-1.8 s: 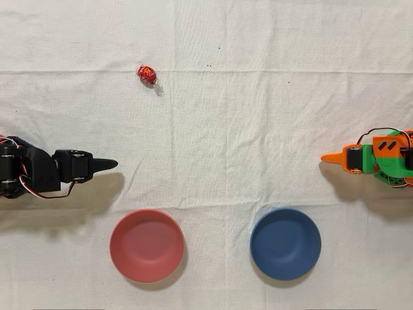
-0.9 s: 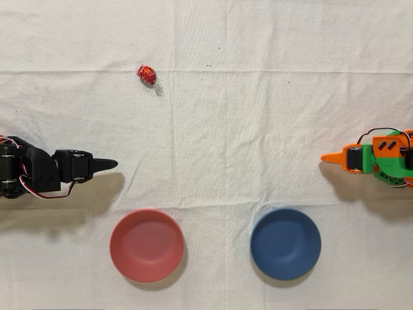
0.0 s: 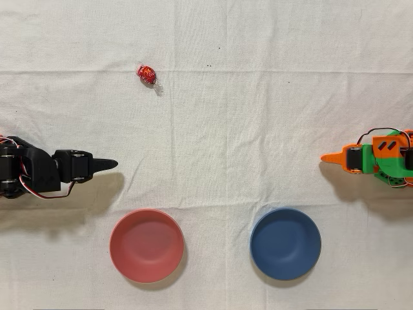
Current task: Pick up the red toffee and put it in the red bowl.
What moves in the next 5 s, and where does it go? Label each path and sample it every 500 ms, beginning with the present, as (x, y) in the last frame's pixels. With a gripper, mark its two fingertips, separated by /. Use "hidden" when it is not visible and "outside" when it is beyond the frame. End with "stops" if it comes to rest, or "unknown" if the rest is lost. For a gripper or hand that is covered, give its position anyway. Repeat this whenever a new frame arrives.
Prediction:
gripper: (116, 164)/(116, 164) (116, 164)/(116, 164) (116, 164)/(116, 164) (117, 162)/(117, 162) (117, 162)/(117, 162) (120, 147)/(120, 147) (131, 101)/(131, 101) (120, 70)/(120, 70) (127, 64)/(127, 64) (141, 76)/(141, 76) (143, 82)/(152, 68)

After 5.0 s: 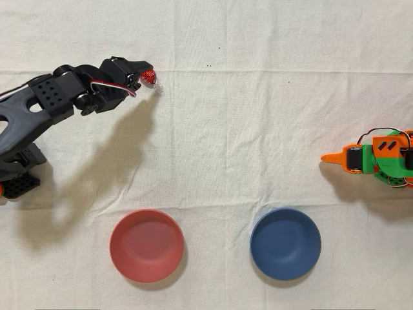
red wrapped toffee: (148, 76) (148, 76) (148, 76) (148, 76) (149, 76) (147, 82) (141, 94) (146, 115) (157, 150) (158, 196) (150, 240)
gripper: (143, 82)/(152, 68) (139, 86)/(151, 69) (139, 84)/(150, 67) (145, 81)/(155, 63) (147, 80)/(153, 69) (146, 80)/(150, 74) (139, 90)/(143, 83) (144, 113)/(149, 107) (160, 147)/(166, 142) (161, 195)/(168, 192) (153, 237)/(159, 235)

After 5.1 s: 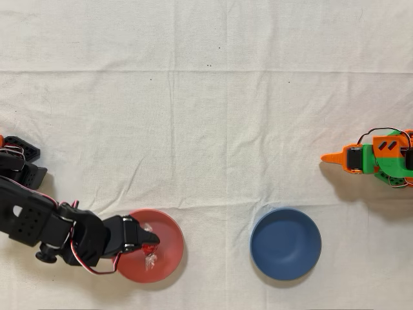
red wrapped toffee: (149, 246) (147, 263) (150, 254) (154, 255) stops
gripper: (151, 244)/(158, 242) (148, 263)/(155, 261) (145, 262)/(157, 260) (145, 262)/(166, 259) (137, 257)/(158, 254) (134, 226)/(138, 226) (135, 197)/(135, 197) (135, 178)/(136, 178) (128, 171)/(129, 171) (116, 164)/(117, 164) (116, 164)/(116, 164)

